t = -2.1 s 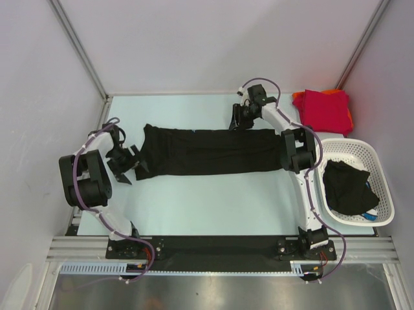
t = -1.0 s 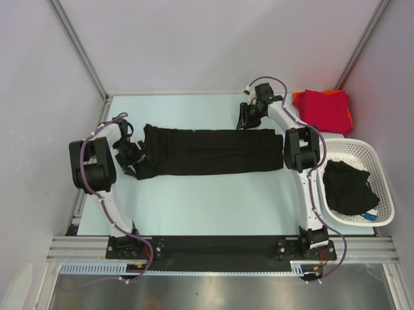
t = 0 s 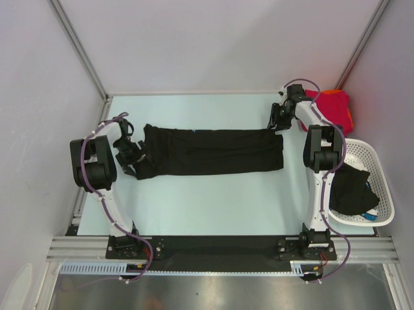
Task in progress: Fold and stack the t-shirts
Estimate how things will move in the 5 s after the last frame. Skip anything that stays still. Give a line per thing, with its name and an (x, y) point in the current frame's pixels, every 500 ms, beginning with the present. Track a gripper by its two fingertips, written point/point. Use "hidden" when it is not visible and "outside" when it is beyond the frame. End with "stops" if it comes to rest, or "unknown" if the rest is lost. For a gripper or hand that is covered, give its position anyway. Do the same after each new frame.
black t-shirt: (209, 152) (212, 152) (215, 152) (219, 152) (221, 151) (221, 151) (221, 151) (221, 152) (221, 152) (218, 158) (213, 166)
robot's left gripper: (138, 177)/(153, 167) (148, 173)/(149, 172) (149, 171)/(149, 171) (150, 144)/(150, 144) (155, 133)/(168, 121) (178, 156)/(195, 146) (212, 189)/(230, 185) (233, 187)/(251, 183) (241, 189)/(241, 189) (228, 203)/(228, 203) (210, 214)/(210, 214)
robot's right gripper: (268, 129)/(275, 130) (270, 139)/(270, 139) (276, 145)/(276, 145) (285, 161)/(285, 161) (280, 175)/(287, 175) (280, 151)/(288, 151) (279, 167)/(286, 168) (279, 163)/(285, 164) (280, 163)/(286, 164) (278, 167)/(284, 168) (274, 166)/(279, 167)

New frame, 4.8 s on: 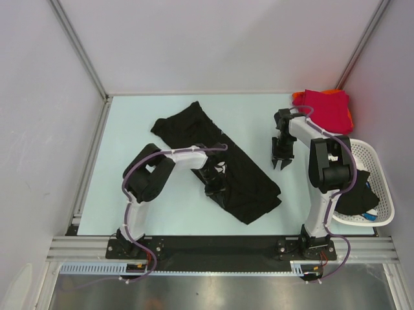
black t-shirt: (217, 162) (210, 169) (209, 170) (209, 170) (209, 170) (209, 170) (209, 170) (209, 170) (212, 168) (221, 161) (227, 156)
robot's left gripper: (223, 207)/(223, 207) (197, 214)/(199, 213) (173, 156)/(194, 149) (163, 136)/(176, 128) (154, 136)/(168, 126) (156, 141)/(171, 131) (156, 142)/(171, 132) (156, 143)/(171, 134) (155, 144)/(171, 135) (156, 144)/(172, 135) (164, 144)/(180, 134)
robot's right gripper: (275, 168)/(281, 168) (272, 166)/(278, 166) (252, 131)/(258, 132) (239, 121)/(242, 121) (239, 137)/(243, 137) (224, 128)/(228, 129) (210, 118)/(216, 121) (203, 125)/(203, 125) (209, 123)/(209, 123) (235, 114)/(235, 114) (251, 114)/(255, 115)

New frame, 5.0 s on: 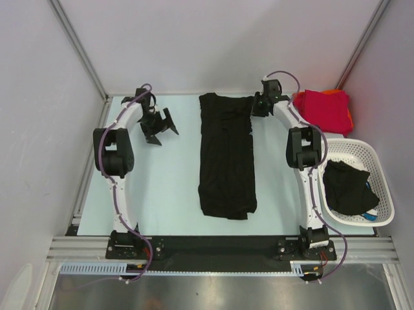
robot's left gripper: (162, 144)/(178, 134) (192, 172)/(211, 172) (185, 197)/(203, 199) (192, 207)/(209, 214) (204, 206)/(206, 206) (199, 205)/(199, 205) (199, 206)/(199, 206) (177, 199)/(198, 205) (189, 191)/(210, 196) (184, 197)/(203, 193) (192, 198)/(207, 188)
robot's right gripper: (250, 113)/(253, 114) (270, 128)/(280, 130) (258, 199)/(267, 200) (254, 213)/(262, 214) (246, 206)/(247, 206) (248, 204)/(248, 204) (250, 205)/(250, 205) (257, 191)/(261, 190) (257, 196)/(263, 195) (269, 192)/(275, 194) (258, 195)/(262, 198)

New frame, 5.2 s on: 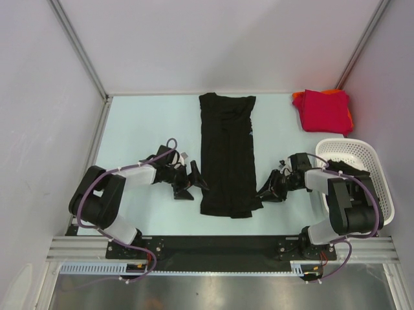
black t-shirt: (227, 156) (227, 156) (227, 156) (227, 156) (227, 156) (227, 156) (227, 156) (226, 149) (226, 140) (226, 136) (226, 132)
robot's left gripper: (194, 198)/(208, 189) (203, 202)/(217, 192) (207, 203)/(207, 203) (203, 205)/(213, 200) (200, 208)/(215, 199) (201, 209)/(215, 200) (206, 208)/(206, 208) (196, 193)/(196, 193) (207, 158)/(207, 158) (204, 147)/(204, 147) (206, 145)/(206, 145)
robot's right gripper: (256, 195)/(260, 199) (249, 199)/(253, 202) (249, 199)/(249, 199) (251, 205)/(253, 206) (252, 205)/(259, 208) (246, 208)/(252, 212) (245, 206)/(245, 206) (251, 188)/(251, 188) (246, 165)/(246, 165) (243, 144)/(243, 144) (245, 144)/(245, 144)

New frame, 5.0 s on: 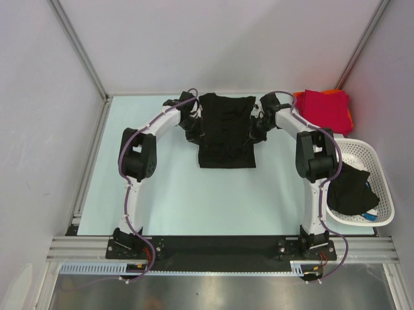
robot's left gripper: (206, 146)/(206, 146) (199, 141)/(215, 135) (196, 145)/(213, 139) (187, 152)/(205, 149) (186, 157)/(205, 154) (186, 156)/(205, 154) (186, 156)/(204, 154) (186, 152)/(204, 151) (208, 142)/(208, 142) (215, 153)/(215, 153) (216, 143)/(216, 143)
robot's right gripper: (245, 145)/(245, 145) (238, 133)/(251, 138) (240, 121)/(255, 126) (228, 149)/(241, 147) (227, 151)/(241, 147) (233, 149)/(233, 149) (231, 132)/(231, 132) (233, 141)/(247, 136) (247, 150)/(247, 150) (251, 161)/(251, 161) (255, 152)/(255, 152)

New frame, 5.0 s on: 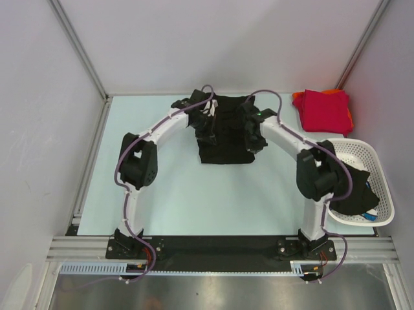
robot's left gripper: (216, 143)/(216, 143) (219, 147)/(219, 147) (190, 138)/(208, 135) (185, 142)/(202, 139) (185, 144)/(203, 141) (187, 140)/(204, 136) (200, 138)/(200, 138) (206, 151)/(206, 151) (209, 129)/(209, 129) (214, 122)/(214, 122) (204, 129)/(204, 129)
robot's right gripper: (255, 152)/(255, 152) (247, 150)/(247, 150) (244, 146)/(257, 145) (244, 147)/(256, 147) (248, 145)/(248, 145) (244, 148)/(258, 147) (240, 131)/(253, 130) (239, 133)/(252, 132) (239, 137)/(251, 137) (236, 140)/(246, 139) (235, 146)/(235, 146)

